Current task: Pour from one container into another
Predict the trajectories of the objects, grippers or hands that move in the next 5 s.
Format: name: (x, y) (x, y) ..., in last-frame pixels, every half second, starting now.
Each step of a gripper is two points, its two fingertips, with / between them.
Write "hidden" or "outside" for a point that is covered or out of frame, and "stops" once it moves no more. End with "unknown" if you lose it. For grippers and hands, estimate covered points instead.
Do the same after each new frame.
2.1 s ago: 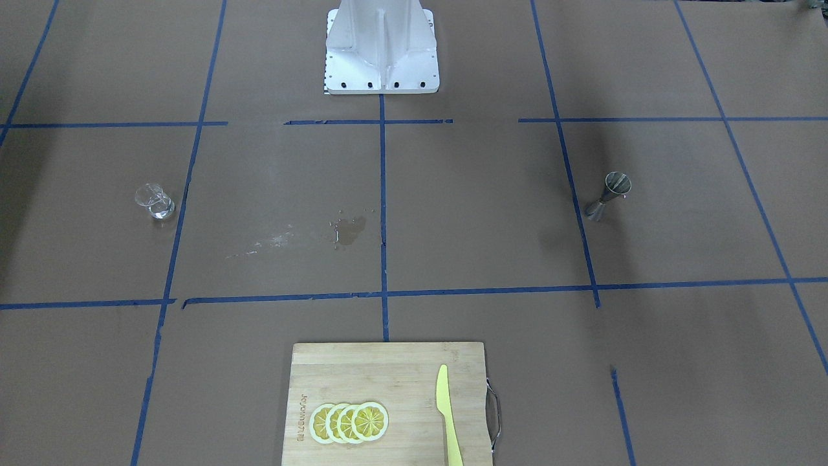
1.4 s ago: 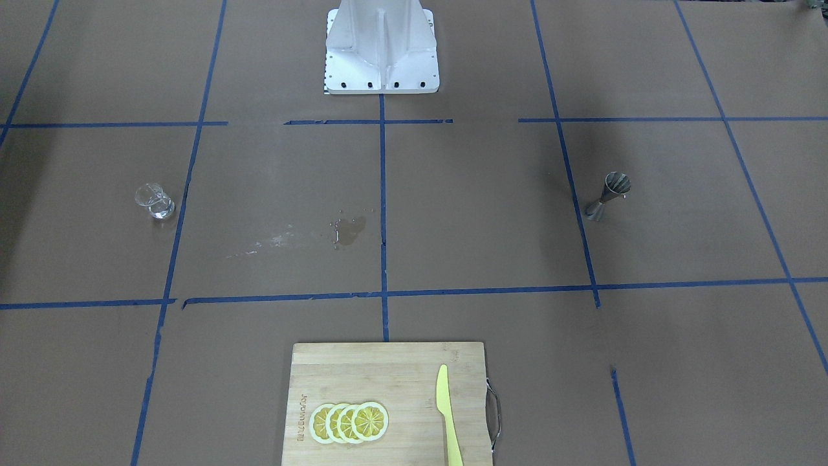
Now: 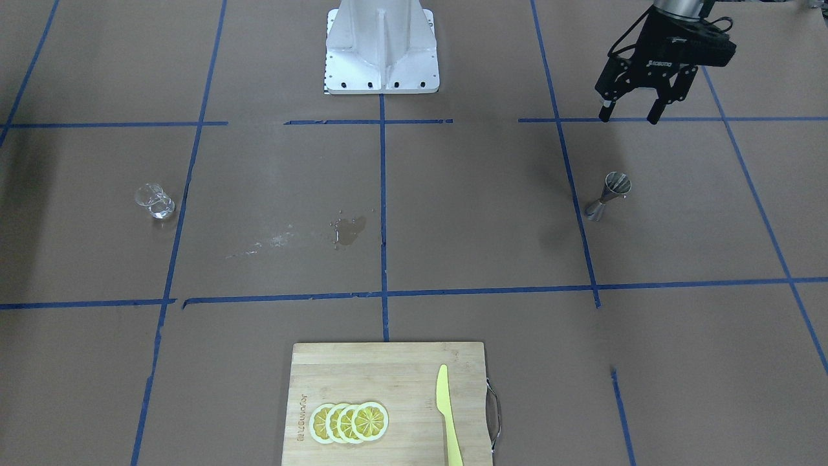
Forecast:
robot's left gripper: (648, 124)/(603, 122) (627, 125)/(586, 129) (624, 151)/(585, 158) (623, 171)/(585, 180) (621, 186)/(583, 195) (625, 193)/(587, 202) (620, 200)/(584, 208) (621, 204)/(590, 212) (621, 207)/(594, 213) (614, 211)/(605, 213) (612, 202)/(602, 203)
robot's right gripper: outside outside outside (39, 129)/outside (64, 123)/(9, 126) (87, 122)/(34, 124) (96, 121)/(44, 123) (100, 120)/(49, 123) (104, 119)/(53, 122) (111, 119)/(60, 122) (133, 128)/(81, 130)

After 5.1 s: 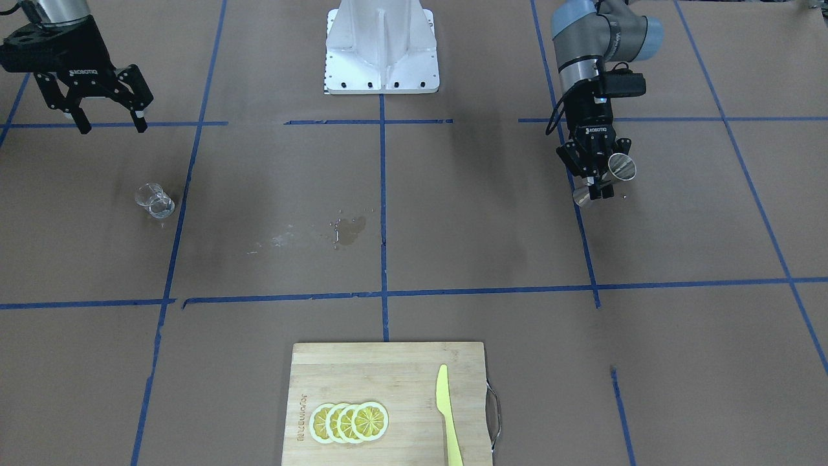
steel jigger: (607, 179) (593, 177) (579, 176) (577, 181) (575, 185) (575, 188) stops
robot's left gripper: (609, 199)/(599, 200) (593, 196)/(581, 196) (578, 199)/(566, 198) (573, 203)/(561, 202) (573, 208)/(561, 207) stops
robot's right gripper: (141, 130)/(89, 132) (166, 140)/(115, 143) (166, 167)/(117, 172) (178, 175)/(128, 180) (185, 186)/(136, 190) (180, 195)/(132, 200) (182, 202)/(133, 207) (186, 207)/(137, 211) (184, 210)/(139, 214) (181, 212)/(140, 216) (169, 218)/(142, 221)

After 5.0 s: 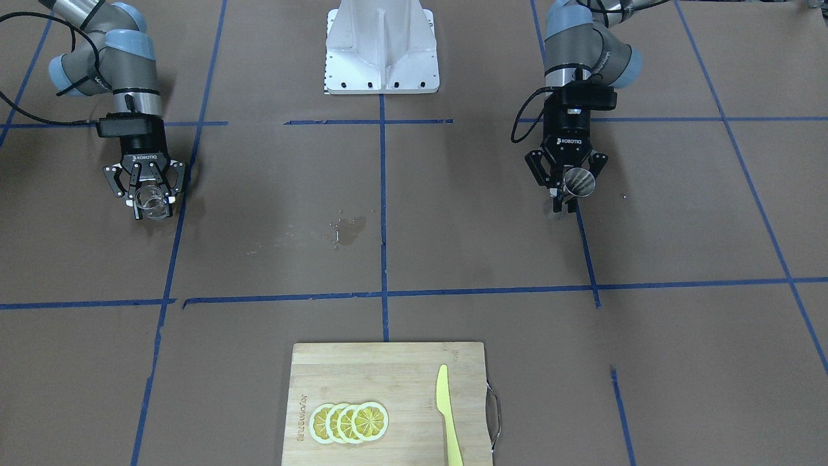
clear glass measuring cup: (154, 201) (147, 207) (140, 214) (160, 211) (204, 198) (247, 185) (284, 166) (299, 157) (304, 155) (300, 160) (302, 166)
steel jigger: (572, 190) (544, 191) (516, 192) (481, 188) (437, 180) (394, 172) (381, 173) (375, 176) (370, 177) (364, 175) (361, 174)
robot's left gripper: (571, 213)/(559, 213) (567, 213)/(555, 212) (536, 216)/(524, 215) (480, 212)/(468, 210) (435, 203)/(425, 200) (389, 192)/(380, 185) (382, 191)/(374, 184) (378, 197)/(370, 190) (372, 196)/(364, 189) (366, 194)/(358, 187) (363, 194)/(355, 187)
robot's right gripper: (170, 218)/(143, 220) (153, 227)/(125, 232) (140, 234)/(110, 242) (200, 225)/(170, 237) (254, 206)/(227, 221) (278, 196)/(252, 211) (303, 178)/(281, 191) (325, 164)/(306, 176) (326, 164)/(308, 176) (314, 175)/(294, 187) (319, 178)/(299, 189)

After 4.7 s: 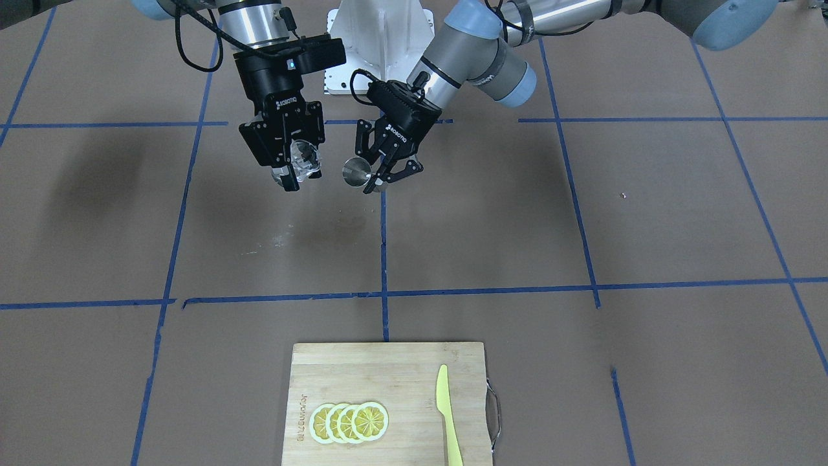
clear glass measuring cup: (298, 163) (305, 167) (313, 167) (322, 164) stops
robot's right gripper: (314, 177)/(294, 188) (321, 180)/(301, 190) (326, 186)/(309, 196) (335, 183)/(321, 192) (342, 177)/(331, 184) (341, 177)/(334, 182) (344, 175)/(341, 179) (341, 178)/(338, 181) stops

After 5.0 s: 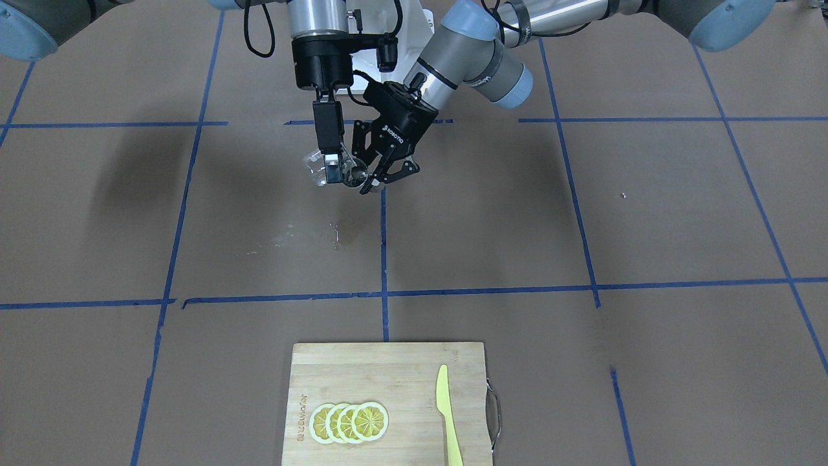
clear glass measuring cup: (327, 167) (329, 161) (330, 156) (331, 150) (304, 155) (277, 160) (241, 170) (197, 183) (164, 194) (137, 203) (128, 206)
steel jigger: (360, 175) (360, 174) (360, 174) (360, 173) (377, 173) (396, 173) (461, 178) (573, 189) (631, 192) (649, 190) (644, 189)
robot's left gripper: (362, 193)/(354, 186) (362, 193)/(354, 186) (361, 192)/(353, 185) (361, 192)/(353, 184) (360, 190)/(352, 182) (375, 190)/(367, 183) (449, 203)/(438, 197) (571, 218)/(559, 215) (667, 215)/(656, 215) (675, 213)/(665, 215) (648, 206)/(638, 208)
robot's right gripper: (337, 178)/(334, 181) (340, 175)/(337, 177) (344, 172)/(336, 174) (344, 168)/(329, 171) (329, 167)/(304, 172) (303, 176)/(270, 184) (266, 191)/(232, 200) (225, 204)/(194, 210) (174, 216)/(143, 219) (156, 225)/(126, 226) (149, 226)/(120, 229)

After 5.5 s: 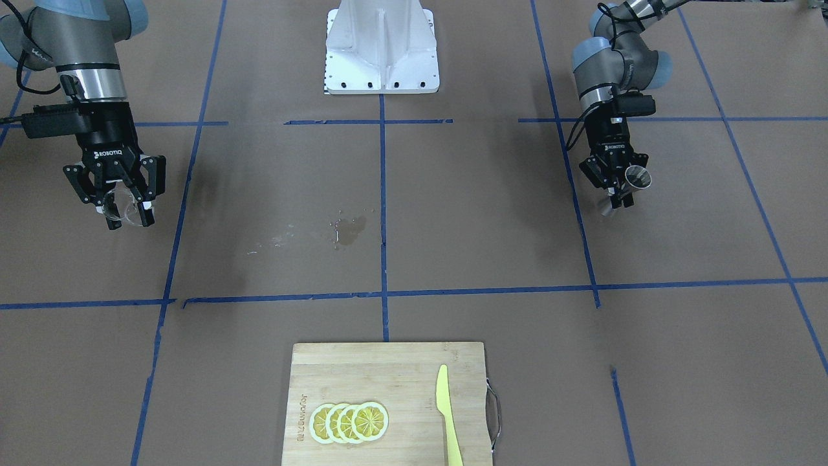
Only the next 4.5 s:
clear glass measuring cup: (127, 206) (127, 206) (127, 206) (131, 202) (135, 200) (138, 202) (140, 205) (144, 207) (155, 203) (156, 198)
robot's left gripper: (629, 207)/(619, 208) (619, 207)/(610, 208) (622, 207)/(606, 208) (626, 204)/(597, 207) (633, 192)/(590, 195) (633, 185)/(591, 186) (621, 158)/(579, 154) (613, 122)/(571, 111) (619, 108)/(576, 94) (629, 104)/(585, 89)
robot's right gripper: (148, 226)/(118, 229) (148, 226)/(119, 228) (148, 225)/(119, 228) (148, 224)/(119, 226) (155, 218)/(126, 220) (152, 219)/(123, 221) (149, 226)/(120, 227) (160, 227)/(133, 228) (172, 221)/(146, 223) (176, 216)/(150, 218)

